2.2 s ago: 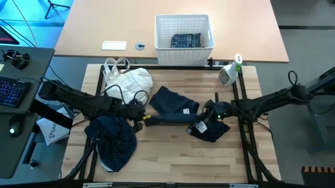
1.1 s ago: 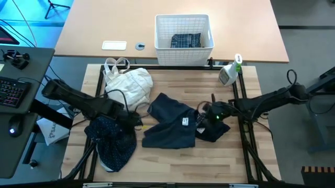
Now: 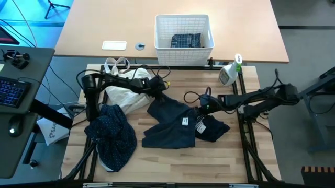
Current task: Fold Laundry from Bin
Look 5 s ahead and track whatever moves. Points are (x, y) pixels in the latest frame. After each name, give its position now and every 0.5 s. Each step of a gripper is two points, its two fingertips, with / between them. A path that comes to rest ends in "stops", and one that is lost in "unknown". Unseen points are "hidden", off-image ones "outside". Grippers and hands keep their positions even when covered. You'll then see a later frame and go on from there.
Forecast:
navy blue shorts: (172, 123) (171, 123) (174, 111) (174, 113) (174, 113) (174, 113) (175, 115) (177, 119) (174, 120) (169, 122) (170, 121)
dark briefs with lettered waistband: (210, 127) (210, 126) (214, 123) (214, 123) (214, 124) (214, 124) (215, 125) (218, 126) stops
robot's left gripper: (162, 94)/(164, 98) (157, 98)/(157, 98) (153, 90)/(153, 90) (153, 86)/(155, 89) (156, 111)/(156, 115) (146, 126)/(146, 129) (155, 121)/(156, 124) (151, 119)/(151, 119) (155, 135)/(155, 135) (145, 131)/(145, 131) (150, 119)/(150, 119)
robot's right gripper: (191, 113)/(194, 113) (189, 108)/(189, 108) (196, 93)/(197, 93) (199, 104)/(203, 102) (215, 132)/(217, 131) (196, 121)/(197, 120) (197, 132)/(198, 131) (192, 136)/(194, 135) (190, 135)/(192, 134) (189, 130)/(190, 128) (195, 108)/(197, 108)

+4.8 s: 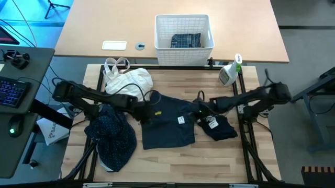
navy blue shorts: (169, 122) (171, 120) (173, 118) (176, 116) (173, 116) (171, 117) (169, 119) (168, 122) (168, 123) stops
robot's left gripper: (149, 122)/(149, 122) (150, 120)/(150, 120) (155, 131)/(154, 135) (153, 138)/(152, 143) (157, 138)/(156, 145) (152, 140)/(151, 146) (149, 147)/(149, 148) (147, 147)/(147, 147) (146, 148)/(146, 148) (150, 143)/(150, 143) (150, 142)/(150, 143)
robot's right gripper: (190, 116)/(192, 115) (192, 105)/(194, 104) (200, 134)/(198, 128) (197, 132)/(196, 131) (188, 129)/(188, 129) (189, 129)/(189, 129) (187, 129)/(187, 128) (195, 146)/(192, 139) (193, 143)/(192, 141) (198, 140)/(198, 140) (193, 152)/(190, 143)

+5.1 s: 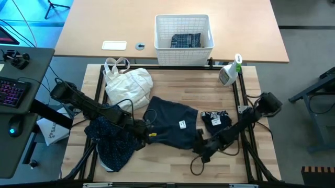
navy blue shorts: (171, 124) (173, 126) (172, 119) (172, 115) (173, 114) (175, 113) (176, 112) (175, 113) (175, 114) (174, 114) (172, 116)
robot's left gripper: (150, 143)/(150, 143) (152, 136)/(152, 136) (149, 110)/(149, 110) (147, 119)/(147, 119) (155, 104)/(155, 104) (156, 98)/(157, 100) (159, 106)/(160, 108) (161, 98)/(162, 100) (165, 107)/(166, 109) (158, 112)/(158, 113) (174, 115)/(174, 115)
robot's right gripper: (192, 151)/(191, 144) (198, 142)/(198, 141) (194, 117)/(194, 116) (196, 127)/(196, 126) (196, 112)/(197, 112) (198, 108)/(200, 106) (190, 118)/(191, 115) (188, 133)/(189, 131) (186, 126)/(188, 124) (190, 119)/(191, 118) (183, 128)/(184, 127)

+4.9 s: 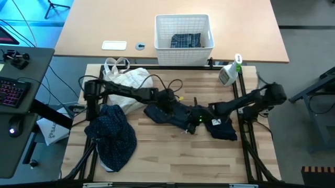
navy blue shorts: (172, 115) (173, 119) (173, 119) (172, 120) (171, 122) (170, 123) (168, 122) (167, 120) (168, 118) (169, 117) (180, 109)
robot's left gripper: (175, 113)/(175, 114) (171, 111)/(171, 111) (169, 115)/(169, 115) (168, 113)/(168, 113) (174, 112)/(174, 113) (184, 115)/(183, 121) (183, 123)/(181, 129) (179, 107)/(180, 111) (176, 115)/(177, 119) (179, 121)/(179, 125) (165, 98)/(166, 102)
robot's right gripper: (183, 126)/(183, 125) (184, 128)/(184, 128) (195, 123)/(196, 120) (193, 123)/(194, 120) (187, 114)/(187, 114) (186, 126)/(186, 126) (185, 127)/(185, 127) (192, 126)/(197, 121) (186, 124)/(192, 124) (185, 118)/(189, 118) (191, 103)/(191, 103)

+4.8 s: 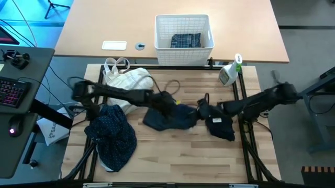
navy blue shorts: (171, 116) (193, 98) (196, 75) (190, 82) (182, 113) (179, 106) (177, 105) (176, 109) (176, 112) (178, 116) (176, 116)
robot's left gripper: (173, 111)/(174, 115) (153, 82)/(155, 87) (148, 81)/(151, 85) (148, 82)/(151, 86) (147, 88)/(150, 92) (151, 94)/(153, 99) (149, 89)/(151, 94) (147, 90)/(150, 95) (149, 98)/(151, 103) (164, 109)/(165, 113) (159, 117)/(159, 121)
robot's right gripper: (189, 114)/(189, 114) (192, 93)/(192, 93) (192, 66)/(192, 66) (187, 82)/(187, 82) (182, 129)/(182, 129) (181, 106)/(181, 106) (187, 55)/(187, 55) (176, 114)/(176, 113) (186, 135)/(184, 128) (177, 131)/(177, 131) (191, 118)/(191, 118)

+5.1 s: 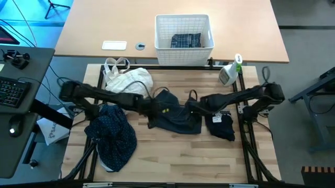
navy blue shorts: (174, 115) (174, 115) (175, 115) (177, 116) (177, 115) (181, 115) (183, 112) (181, 106) stops
robot's left gripper: (158, 115)/(159, 118) (153, 109)/(153, 112) (154, 106)/(155, 109) (155, 104)/(155, 107) (157, 108)/(156, 113) (157, 105)/(157, 106) (156, 101)/(156, 101) (158, 99)/(158, 99) (167, 115)/(167, 115) (156, 114)/(156, 118) (162, 105)/(163, 108)
robot's right gripper: (190, 114)/(190, 114) (188, 125)/(189, 120) (192, 128)/(192, 124) (195, 122)/(195, 121) (199, 115)/(199, 114) (205, 111)/(205, 111) (203, 101)/(203, 101) (201, 86)/(201, 86) (208, 98)/(208, 98) (209, 106)/(207, 102) (196, 103)/(197, 99)

